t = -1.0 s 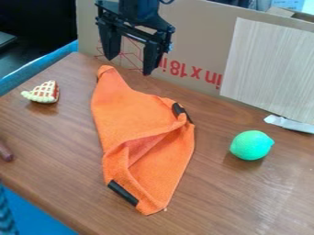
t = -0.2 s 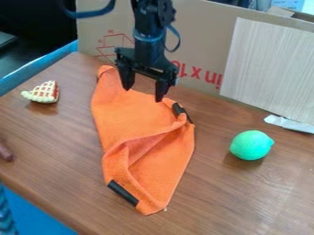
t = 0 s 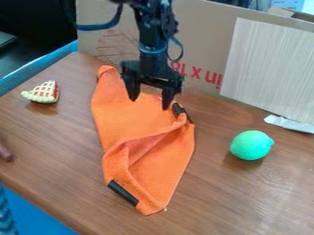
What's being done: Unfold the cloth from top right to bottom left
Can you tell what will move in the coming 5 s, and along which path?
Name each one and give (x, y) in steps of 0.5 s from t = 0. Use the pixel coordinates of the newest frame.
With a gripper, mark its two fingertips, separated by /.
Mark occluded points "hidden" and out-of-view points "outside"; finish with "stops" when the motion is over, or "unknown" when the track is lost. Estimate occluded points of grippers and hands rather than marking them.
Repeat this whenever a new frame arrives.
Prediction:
orange cloth with black tape: (141, 139) (141, 139) (141, 139) (141, 139) (141, 140) (143, 142) (144, 143) (129, 140) (112, 139) (92, 145) (80, 155)
black robot gripper: (133, 101)/(165, 109) (149, 103)/(183, 106) (158, 109)/(188, 111) (165, 115)/(185, 116) (167, 113)/(177, 113) (148, 101)/(157, 101) (129, 88)/(138, 89) (69, 84)/(80, 85) (31, 75)/(43, 78) (5, 85)/(12, 88) outside

